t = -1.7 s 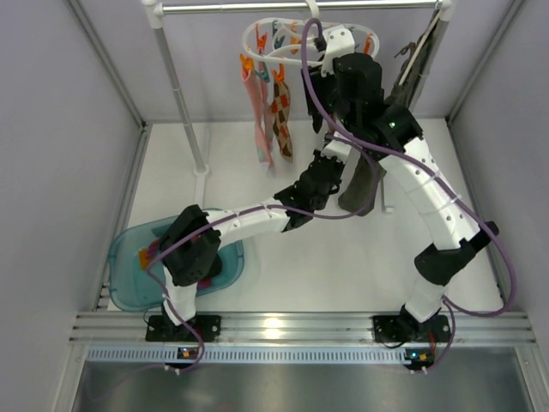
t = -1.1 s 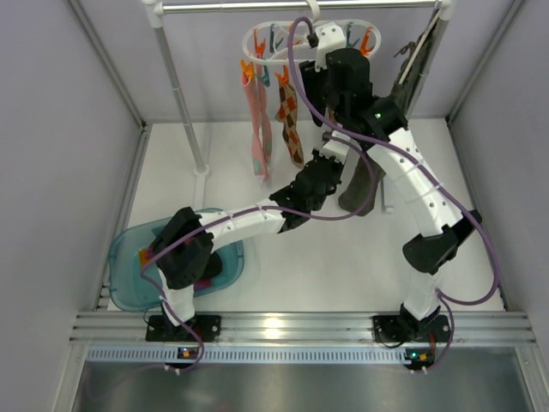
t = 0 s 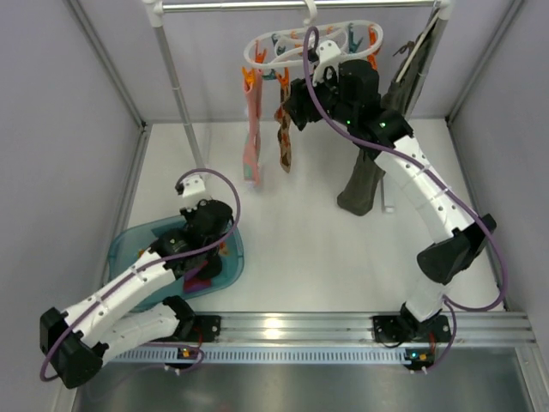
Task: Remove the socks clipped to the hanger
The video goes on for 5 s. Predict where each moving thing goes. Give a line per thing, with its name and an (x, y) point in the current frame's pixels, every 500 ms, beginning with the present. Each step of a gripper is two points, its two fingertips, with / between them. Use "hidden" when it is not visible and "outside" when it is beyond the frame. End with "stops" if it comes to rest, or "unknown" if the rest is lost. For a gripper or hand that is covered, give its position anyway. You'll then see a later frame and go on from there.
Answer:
white clip hanger: (312, 46) (312, 48) (314, 54) (315, 56) (315, 55) (325, 52) (332, 49) (331, 49) (334, 45) (332, 46) (326, 47)
argyle sock 2: (284, 126) (286, 125) (279, 118) (284, 116) (288, 114) (315, 123) hidden hidden hidden hidden hidden
pink dotted sock 1: (251, 127) (260, 123) (258, 115) (294, 109) (298, 110) (270, 123) (295, 129) (282, 130) (284, 128) (279, 122) (270, 117)
pink dotted sock 2: (257, 118) (269, 115) (272, 107) (316, 109) (308, 105) (291, 117) (312, 121) (299, 118) (301, 116) (299, 115) (289, 114)
black sock: hidden (323, 94) (333, 100) (333, 109) (334, 98) (353, 93) hidden (353, 89) (353, 85) (353, 86) (347, 89)
robot's left gripper: (209, 212)/(210, 211) (196, 222)/(227, 212) (251, 156)/(281, 158) (286, 133)/(291, 134) (289, 134)/(289, 134) (335, 152)/(335, 152) (336, 156)/(336, 156) (335, 156)/(335, 156) (333, 156)/(333, 156) (334, 159)/(334, 159) (271, 174)/(271, 174)
robot's right gripper: (284, 106)/(304, 94) (291, 141)/(315, 117) (324, 167)/(351, 145) (317, 164)/(343, 144) (313, 164)/(335, 140) (309, 124)/(336, 107) (268, 109)/(296, 91) (281, 101)/(306, 85) (289, 92)/(314, 79) (298, 74)/(303, 72) (288, 79)/(297, 74)

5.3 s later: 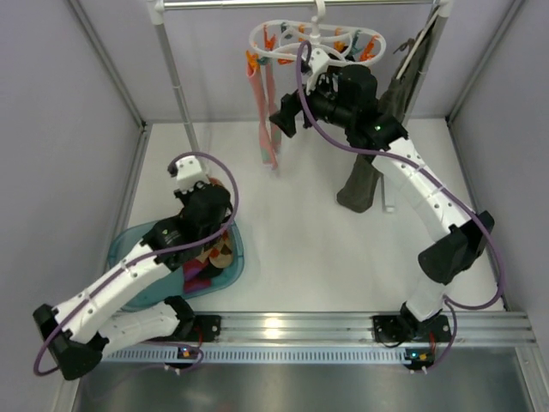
white clip hanger: (317, 45) (326, 54) (322, 55) (323, 56) (326, 55) (329, 55) (337, 53) (343, 52) (348, 51) (351, 49) (360, 43)
argyle sock 2: (212, 206) (197, 245) stops
pink dotted sock 1: (262, 117) (272, 118) (289, 109) (276, 113) (276, 124) (288, 137) (297, 140) (309, 140) (319, 140) (319, 140) (325, 145)
pink dotted sock 2: (272, 112) (290, 112) (306, 107) (294, 112) (289, 116) (290, 117) (291, 127) (310, 120) (322, 118) (308, 138) (327, 143)
black sock: (336, 90) (342, 103) (337, 102) (343, 103) (347, 102) (349, 99) (352, 100) (356, 94) (360, 90) (363, 91) (370, 88)
robot's left gripper: (204, 187)/(204, 187) (177, 235)/(207, 221) (256, 169)/(285, 174) (264, 117)/(283, 121) (276, 124)/(277, 124) (289, 137)/(289, 137) (308, 165)/(308, 165) (338, 157)/(338, 157) (318, 156)/(318, 156) (314, 162)/(314, 162) (332, 162)/(332, 162)
robot's right gripper: (270, 118)/(294, 95) (283, 147)/(301, 120) (315, 189)/(332, 161) (324, 210)/(340, 178) (316, 209)/(329, 179) (323, 190)/(342, 165) (326, 152)/(350, 133) (342, 134)/(377, 118) (358, 173)/(394, 160) (356, 168)/(386, 146) (281, 130)/(310, 110)

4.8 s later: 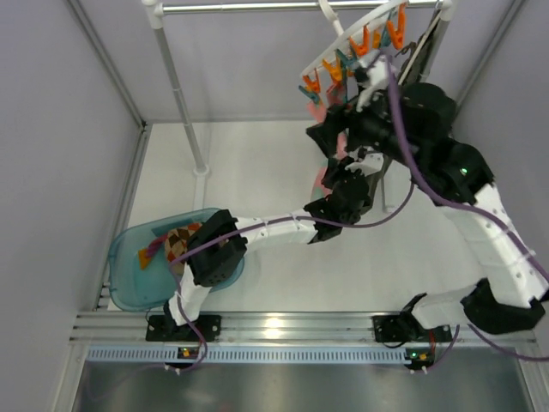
white clip hanger: (358, 45) (365, 40) (359, 44) (359, 44) (360, 43) (362, 44) (359, 48) (360, 45) (341, 55) (379, 87) (396, 90)
pink dotted sock 1: (327, 144) (321, 146) (319, 145) (319, 145) (318, 144) (315, 143) (311, 148) (277, 187) (218, 219) (200, 246) (195, 253)
pink dotted sock 2: (330, 144) (320, 140) (323, 137) (326, 134) (326, 131) (326, 126) (328, 119) (318, 119) (301, 106) (327, 134) (354, 153)
black sock: (369, 90) (371, 84) (368, 89) (371, 89) (373, 86) (374, 85) (372, 92) (369, 87) (359, 109) (400, 138) (412, 154)
white and metal clothes rack: (298, 86) (298, 86) (298, 86) (298, 86) (298, 86) (298, 86) (298, 86) (298, 86) (300, 88) (320, 112) (327, 116)
olive green garment: (386, 129) (386, 129) (386, 129) (386, 129) (386, 129) (386, 129) (386, 129) (386, 129) (387, 130) (408, 152) (422, 166)
robot's left gripper: (330, 159)/(330, 159) (309, 168)/(309, 168) (311, 167)/(311, 167) (312, 166)/(312, 166) (313, 166)/(313, 166) (313, 163)/(313, 163) (316, 165)/(316, 165) (282, 178)/(282, 178) (200, 192)/(200, 192) (180, 231)/(210, 217) (201, 208)/(231, 197)
robot's right gripper: (307, 130)/(334, 110) (277, 113)/(304, 97) (277, 109)/(300, 97) (287, 102)/(311, 92) (288, 96)/(311, 87) (298, 85)/(317, 79) (307, 77)/(313, 75) (287, 82)/(299, 78) (271, 137)/(291, 114) (306, 182)/(323, 154) (299, 155)/(319, 131)

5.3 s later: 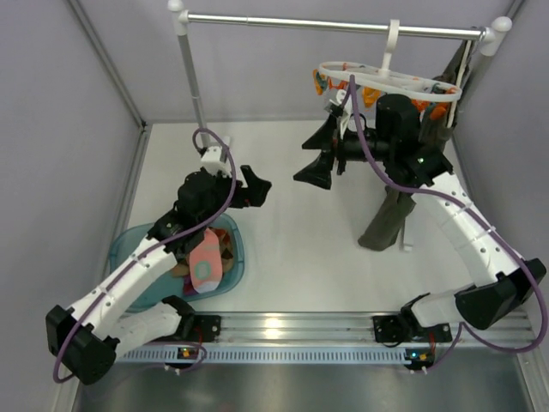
white clip hanger: (389, 83) (391, 88) (391, 87) (389, 85) (389, 86) (389, 87) (390, 88) (391, 88) (388, 85) (379, 85) (375, 85)
pink dotted sock 2: (347, 129) (339, 142) (346, 131) (344, 121) (335, 120) (327, 122) (337, 122) (348, 120) (326, 126) (282, 123) (293, 152)
black sock: hidden hidden (401, 142) (408, 140) (409, 136) (404, 131) (401, 133) (401, 134) (398, 134) (381, 132) (369, 130)
robot's left gripper: (243, 183)/(270, 183) (304, 158)/(323, 171) (336, 127)/(355, 144) (344, 122)/(360, 134) (339, 124)/(339, 124) (319, 120)/(335, 128) (328, 109)/(349, 121) (326, 109)/(346, 124) (334, 108)/(334, 108) (263, 106)/(263, 106) (280, 146)/(280, 146)
robot's right gripper: (294, 176)/(302, 147) (308, 200)/(301, 166) (306, 208)/(295, 177) (294, 202)/(286, 173) (312, 228)/(293, 192) (325, 254)/(308, 212) (337, 278)/(325, 235) (335, 276)/(326, 234) (335, 269)/(332, 226) (334, 223)/(352, 190) (332, 166)/(358, 143)

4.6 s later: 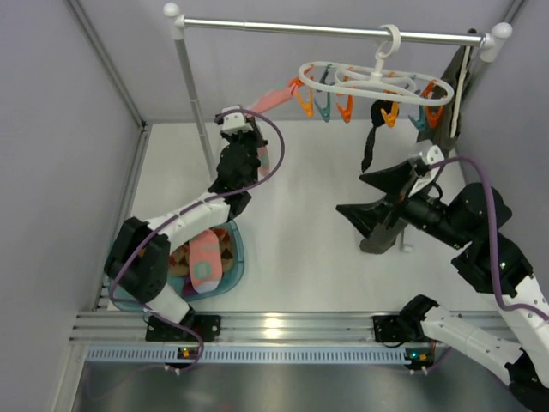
white clip hanger: (376, 86) (374, 84) (377, 81) (384, 76) (388, 64) (389, 57) (388, 57) (384, 57) (380, 67) (377, 72) (375, 74)
pink dotted sock 2: (268, 121) (303, 164) (328, 176) (343, 184) (341, 180) (340, 178) (341, 178) (337, 185) (331, 186) (332, 193) (334, 198)
black sock: (375, 131) (367, 130) (353, 106) hidden hidden hidden (360, 84) (354, 85) (349, 99) stops
robot's left gripper: (251, 115)/(251, 115) (297, 162)/(297, 162) (332, 184)/(332, 184) (349, 190)/(349, 190) (348, 191)/(348, 191) (344, 191)/(344, 191) (344, 192)/(344, 192) (338, 193)/(338, 193) (335, 200)/(335, 200) (336, 203)/(336, 203) (341, 206)/(341, 206)
robot's right gripper: (336, 204)/(358, 176) (330, 158)/(357, 137) (313, 140)/(337, 129) (311, 138)/(335, 130) (316, 132)/(343, 126) (316, 127)/(344, 122) (324, 124)/(351, 118) (330, 135)/(355, 129) (344, 133)/(371, 127) (326, 142)/(350, 136) (323, 129)/(346, 126)

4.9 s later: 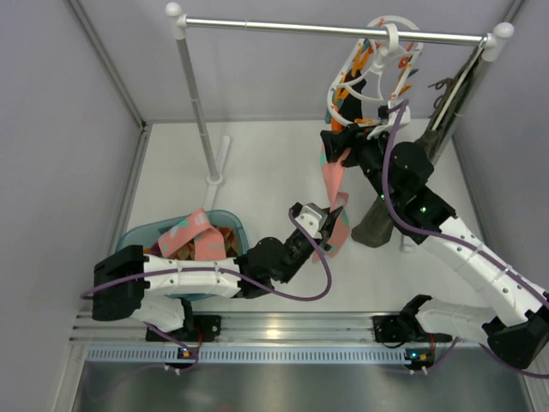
white clip hanger: (375, 73) (379, 78) (376, 78) (374, 74) (372, 75) (370, 79) (371, 71) (369, 63) (349, 70) (356, 68) (366, 67)
pink dotted sock 2: (334, 198) (333, 196) (333, 196) (318, 190) (312, 191) (310, 195) (305, 189) (308, 190) (314, 195) (324, 205) (325, 205)
black sock: (348, 103) (360, 105) (360, 103) (357, 100) (355, 101) (354, 103) (364, 101) (348, 94) (316, 101) (339, 101) (344, 100)
robot's left gripper: (341, 206)/(341, 206) (341, 206)/(341, 206) (341, 205)/(341, 205) (314, 204)/(314, 204) (311, 202)/(311, 202) (305, 201)/(305, 201) (304, 200)/(304, 200) (307, 199)/(307, 199) (314, 201)/(314, 201) (329, 208)/(329, 208) (333, 210)/(333, 210)
robot's right gripper: (324, 130)/(347, 127) (317, 115)/(334, 111) (315, 113)/(327, 110) (316, 116)/(326, 113) (316, 118)/(324, 115) (314, 122)/(321, 119) (303, 112)/(319, 105) (312, 118)/(328, 113) (317, 130)/(341, 122) (313, 127)/(331, 120) (316, 122)/(324, 118)

